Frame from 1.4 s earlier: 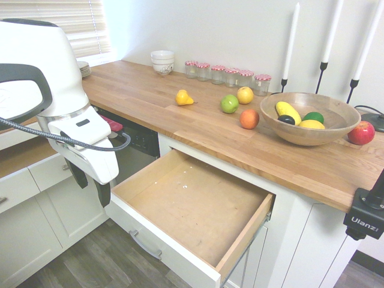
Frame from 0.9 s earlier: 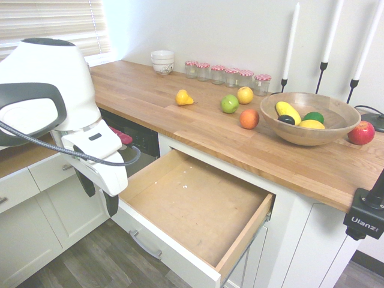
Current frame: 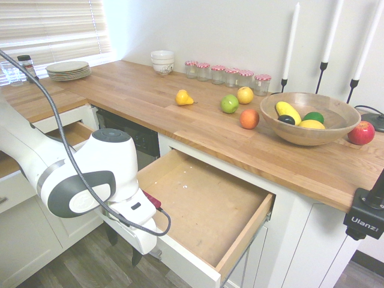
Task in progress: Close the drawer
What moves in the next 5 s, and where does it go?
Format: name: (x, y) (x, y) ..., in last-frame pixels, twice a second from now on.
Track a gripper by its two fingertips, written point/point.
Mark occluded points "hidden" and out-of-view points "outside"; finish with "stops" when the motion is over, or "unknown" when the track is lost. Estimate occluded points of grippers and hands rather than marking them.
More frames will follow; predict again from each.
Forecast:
white-fronted wooden drawer: (190, 212) (190, 212) (190, 212) (190, 211) (191, 210) (191, 210) (197, 204) (209, 191) (219, 181) (227, 173) (231, 170)
gripper: (136, 263)/(117, 245) (141, 275)/(123, 258) (153, 269)/(133, 255) (152, 267)/(132, 253) (148, 263)/(136, 255) (145, 260)/(142, 258) (149, 249)/(148, 248) (171, 233)/(171, 233) (184, 216)/(184, 216) (193, 206)/(193, 206) (199, 199)/(199, 199)

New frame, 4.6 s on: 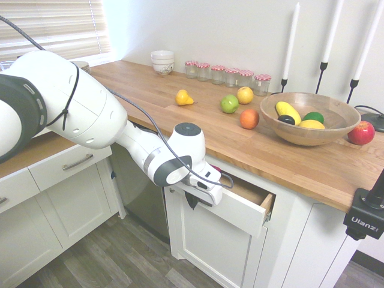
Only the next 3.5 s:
gripper: (194, 205)/(194, 205) (199, 198)/(199, 198) (201, 197)/(201, 197) (200, 207)/(200, 207) (187, 232)/(187, 232) (163, 243)/(163, 243) (150, 245)/(150, 245) (149, 245)/(149, 245)

